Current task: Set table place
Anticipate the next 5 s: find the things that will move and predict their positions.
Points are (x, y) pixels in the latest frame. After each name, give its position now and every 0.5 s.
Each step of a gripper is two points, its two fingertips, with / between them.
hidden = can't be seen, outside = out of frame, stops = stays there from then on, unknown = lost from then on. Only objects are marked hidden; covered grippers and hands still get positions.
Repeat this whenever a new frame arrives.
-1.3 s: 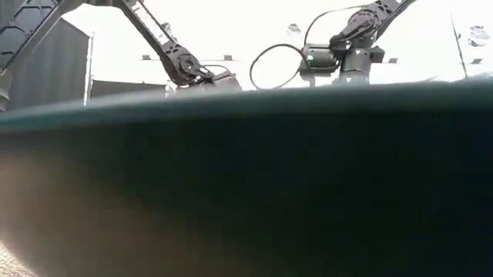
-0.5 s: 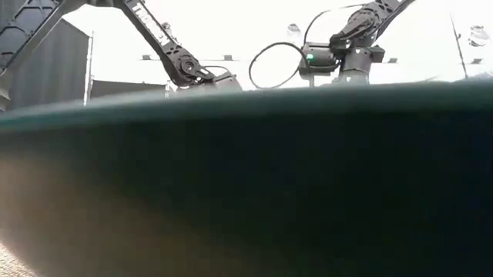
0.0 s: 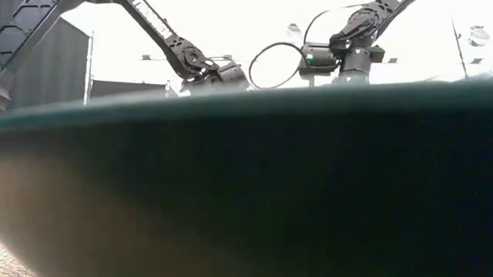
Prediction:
left gripper: (236, 161)/(239, 160) (238, 158)/(241, 157) (239, 155)/(242, 154) (241, 152)/(244, 152) (241, 152)/(244, 152) (241, 152)/(244, 152) (241, 154)/(244, 153) (242, 158)/(245, 157) (244, 158)/(247, 157) (253, 148)/(257, 148) (246, 158)/(249, 158)
right gripper: (341, 151)/(344, 151) (341, 151)/(344, 151) (341, 151)/(344, 151) (341, 151)/(344, 151) (341, 151)/(344, 151) (341, 151)/(344, 151) (341, 150)/(344, 150) (341, 149)/(344, 149) (343, 144)/(346, 144) (346, 115)/(349, 115) (361, 115)/(364, 115)

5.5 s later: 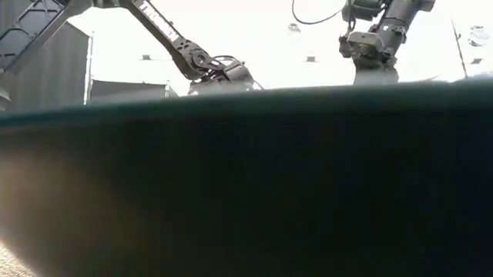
left gripper: (244, 163)/(248, 162) (231, 162)/(243, 160) (219, 151)/(232, 149) (216, 150)/(228, 149) (217, 152)/(229, 150) (217, 152)/(230, 150) (217, 152)/(230, 150) (217, 152)/(230, 150) (221, 151)/(234, 149) (241, 149)/(255, 146) (247, 157)/(261, 153)
right gripper: (362, 115)/(365, 115) (353, 118)/(358, 118) (324, 128)/(334, 131) (335, 149)/(346, 152) (342, 158)/(353, 161) (343, 164)/(352, 166) (344, 165)/(348, 166) (335, 159)/(338, 160) (324, 153)/(327, 153) stops

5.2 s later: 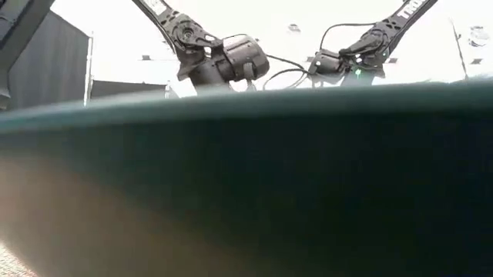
left gripper: (245, 162)/(259, 159) (247, 165)/(254, 163) (247, 164)/(252, 162) (236, 149)/(244, 147) (215, 148)/(228, 145) (196, 162)/(212, 160) (196, 167)/(211, 165) (198, 171)/(208, 169) (203, 169)/(208, 168) (207, 165)/(212, 164) (212, 162)/(215, 161)
right gripper: (324, 155)/(327, 155) (325, 158)/(328, 159) (322, 158)/(331, 161) (303, 139)/(314, 144) (286, 132)/(298, 137) (282, 142)/(294, 148) (281, 144)/(293, 149) (284, 146)/(294, 151) (291, 148)/(299, 153) (299, 150)/(305, 153) (308, 151)/(312, 153)

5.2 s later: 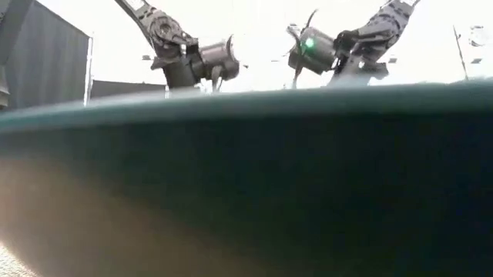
pale blue cloth napkin: hidden hidden (272, 105) (275, 69) (267, 91) (268, 88) (269, 80) (271, 85) (271, 115) hidden hidden
left gripper: (213, 160)/(216, 159) (218, 130)/(221, 129) (220, 78)/(223, 76) (206, 33)/(209, 31) (205, 49)/(209, 47) (208, 47)/(212, 44) (210, 40)/(214, 38) (216, 49)/(219, 47) (228, 82)/(232, 80) (228, 122)/(232, 120) (220, 131)/(224, 129)
right gripper: (311, 152)/(314, 153) (305, 109)/(308, 110) (306, 53)/(310, 55) (312, 9)/(316, 10) (312, 34)/(316, 36) (306, 29)/(310, 31) (301, 20)/(304, 21) (304, 36)/(308, 37) (306, 82)/(310, 82) (332, 117)/(336, 118) (340, 126)/(344, 127)

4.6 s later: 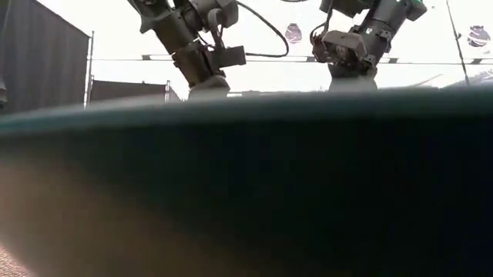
left gripper: (227, 129)/(231, 127) (218, 132)/(222, 130) (212, 154)/(216, 152) (206, 161)/(214, 159) (202, 157)/(220, 153) (213, 138)/(232, 134) (229, 143)/(244, 138) (226, 151)/(241, 148) (221, 160)/(235, 159) (207, 162)/(221, 162) (166, 159)/(182, 162)
right gripper: (337, 123)/(341, 124) (341, 127)/(345, 128) (344, 143)/(349, 144) (344, 147)/(351, 148) (336, 142)/(354, 144) (340, 120)/(352, 121) (366, 98)/(372, 99) (370, 95)/(375, 96) stops

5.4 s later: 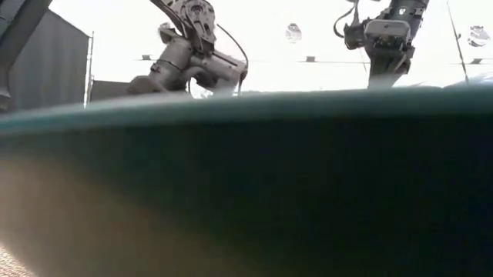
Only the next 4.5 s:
left gripper: (112, 146)/(129, 152) (0, 165)/(12, 177) outside outside outside outside outside outside outside (163, 56)/(167, 55)

